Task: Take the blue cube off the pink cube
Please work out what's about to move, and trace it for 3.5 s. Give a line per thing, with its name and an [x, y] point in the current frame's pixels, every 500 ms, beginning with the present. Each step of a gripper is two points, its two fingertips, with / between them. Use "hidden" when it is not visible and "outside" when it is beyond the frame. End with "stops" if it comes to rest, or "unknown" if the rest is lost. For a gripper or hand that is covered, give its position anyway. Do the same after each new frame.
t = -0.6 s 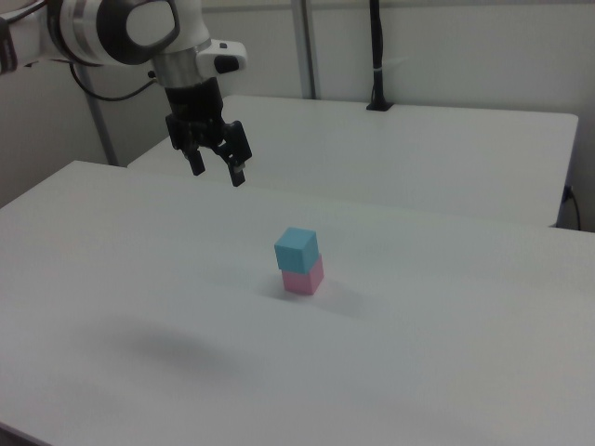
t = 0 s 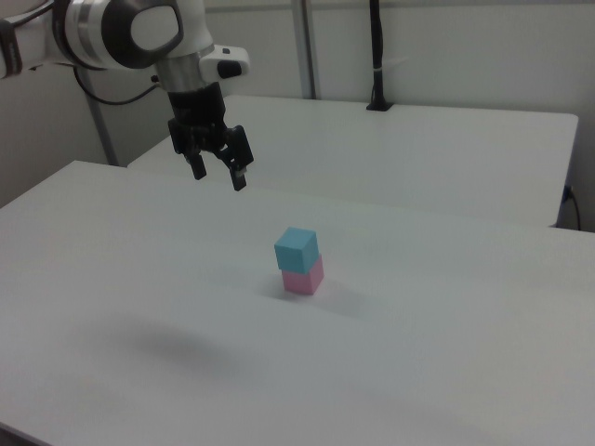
blue cube: [297, 250] [297, 250] [297, 250] [298, 249] [299, 247] [275, 252] [249, 258] [227, 263]
gripper: [239, 187]/[202, 177] [271, 202]/[234, 193] [301, 234]/[264, 226] [312, 244]/[276, 237] [309, 249]/[286, 245] [280, 235]/[258, 232] [238, 252]/[216, 247] [240, 223]/[208, 217]

